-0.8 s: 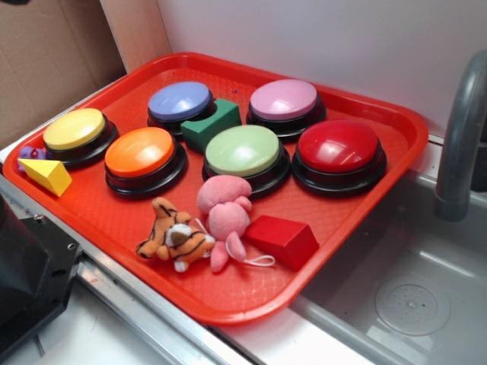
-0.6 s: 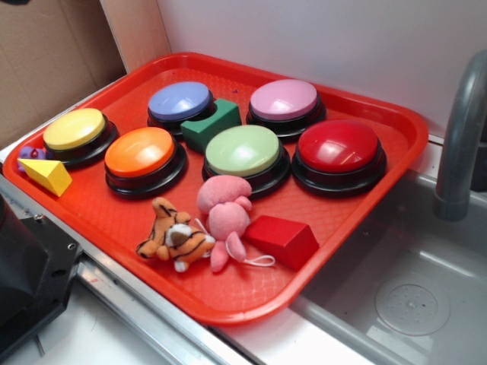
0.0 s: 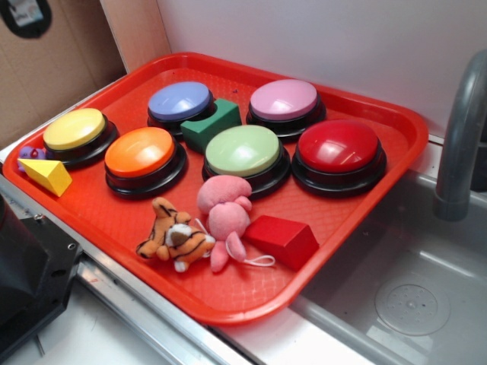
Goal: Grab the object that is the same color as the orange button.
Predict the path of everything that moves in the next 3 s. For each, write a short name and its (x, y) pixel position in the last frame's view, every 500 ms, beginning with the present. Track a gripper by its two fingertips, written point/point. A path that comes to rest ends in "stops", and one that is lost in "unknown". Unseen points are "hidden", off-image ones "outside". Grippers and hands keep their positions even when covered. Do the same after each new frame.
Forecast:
orange tiger plush toy: (175, 237) (175, 237) (175, 237) (178, 237) (185, 235) (188, 213) (188, 193)
pink plush toy: (226, 217) (226, 217) (226, 217) (228, 217) (232, 215) (237, 213) (240, 212)
robot's right gripper: (29, 5)/(50, 27) (132, 87)/(116, 123) (179, 164)/(155, 205) (185, 219)/(162, 260) (192, 227)/(178, 254) (187, 231)/(178, 250) (170, 144)/(171, 160)

